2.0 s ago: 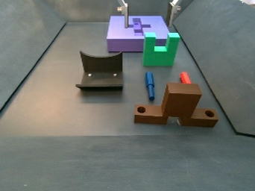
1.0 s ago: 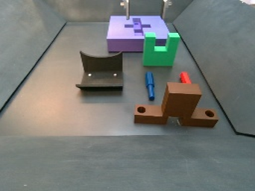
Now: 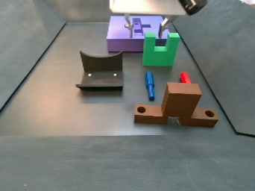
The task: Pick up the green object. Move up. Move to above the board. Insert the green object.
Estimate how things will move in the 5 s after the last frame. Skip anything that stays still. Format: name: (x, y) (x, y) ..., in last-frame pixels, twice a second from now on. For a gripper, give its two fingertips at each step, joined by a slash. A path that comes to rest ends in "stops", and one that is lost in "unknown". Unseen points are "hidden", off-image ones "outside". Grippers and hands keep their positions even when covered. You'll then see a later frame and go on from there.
green U-shaped block: (161, 50) (161, 50) (161, 50) (161, 50) (163, 49) (163, 49) (162, 49) (166, 35) (172, 1) hidden hidden
robot gripper: (131, 37)/(160, 38) (135, 43)/(164, 44) (135, 45)/(165, 46) (137, 43)/(163, 44) (145, 42)/(159, 43) (145, 43)/(159, 43) (145, 42)/(158, 43) (147, 27)/(161, 28) outside outside outside

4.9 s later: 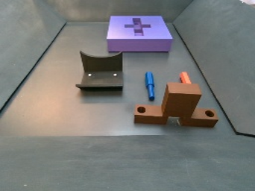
green U-shaped block: hidden hidden (133, 0) (132, 1) (130, 6) (133, 9) (136, 11) (140, 12) (138, 13) (139, 14) (140, 16)
robot gripper: outside outside outside outside outside outside (121, 3)/(132, 3) (125, 4)/(136, 5) (123, 6)/(135, 6) (125, 6)/(136, 7) (126, 9)/(136, 10)

